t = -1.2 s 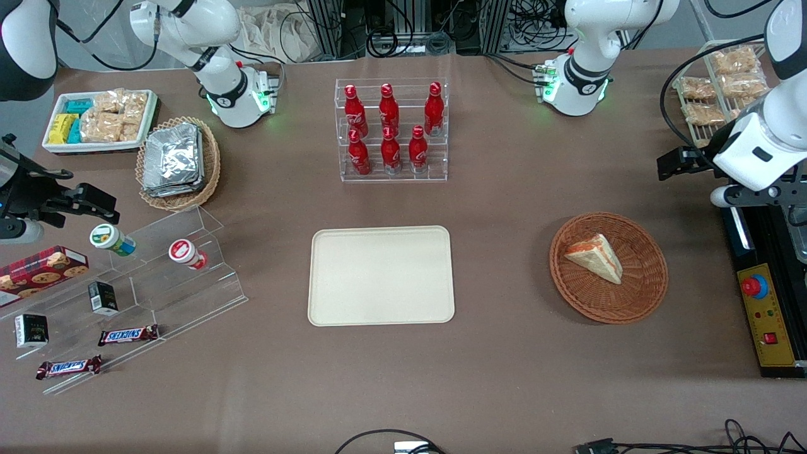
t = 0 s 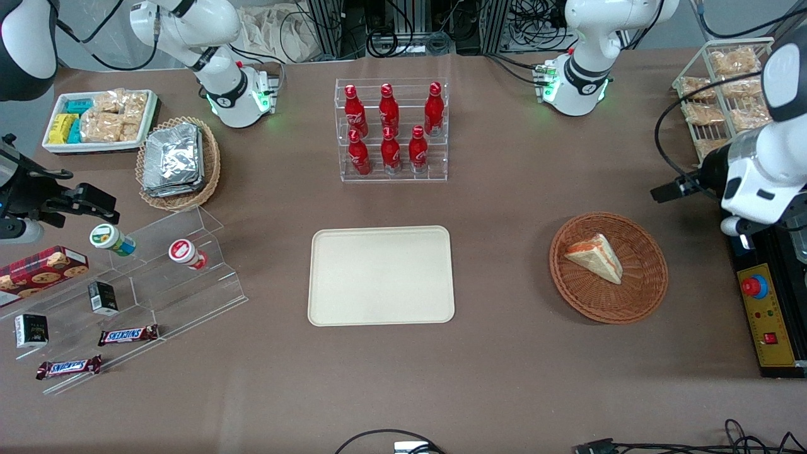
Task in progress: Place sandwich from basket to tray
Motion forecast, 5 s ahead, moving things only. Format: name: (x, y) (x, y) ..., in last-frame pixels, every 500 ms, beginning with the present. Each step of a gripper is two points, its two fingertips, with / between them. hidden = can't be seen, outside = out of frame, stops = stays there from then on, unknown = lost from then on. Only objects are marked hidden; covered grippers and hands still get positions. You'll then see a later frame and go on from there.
triangular sandwich: (595, 257) (595, 257) (595, 257) (595, 257) (595, 257) (593, 256) (589, 255) (519, 259) (469, 262) hidden hidden
gripper: (655, 195)/(697, 177) (638, 231)/(672, 209) (615, 259)/(643, 236) (588, 270)/(612, 247) (583, 266)/(604, 244) (586, 257)/(597, 248) (585, 251)/(593, 250) (508, 258)/(515, 259) (452, 265)/(458, 266) (435, 270)/(441, 271) (426, 277)/(453, 281)

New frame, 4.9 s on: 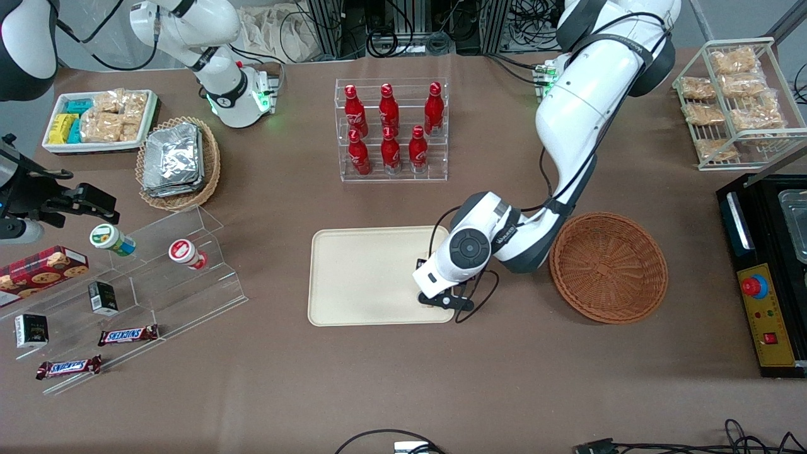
gripper: (429, 274)/(451, 277) (457, 282)/(496, 281) (570, 241)/(619, 233) (651, 193)/(706, 186) (671, 181)/(723, 173) (664, 175)/(716, 169) (673, 175)/(724, 169) stops

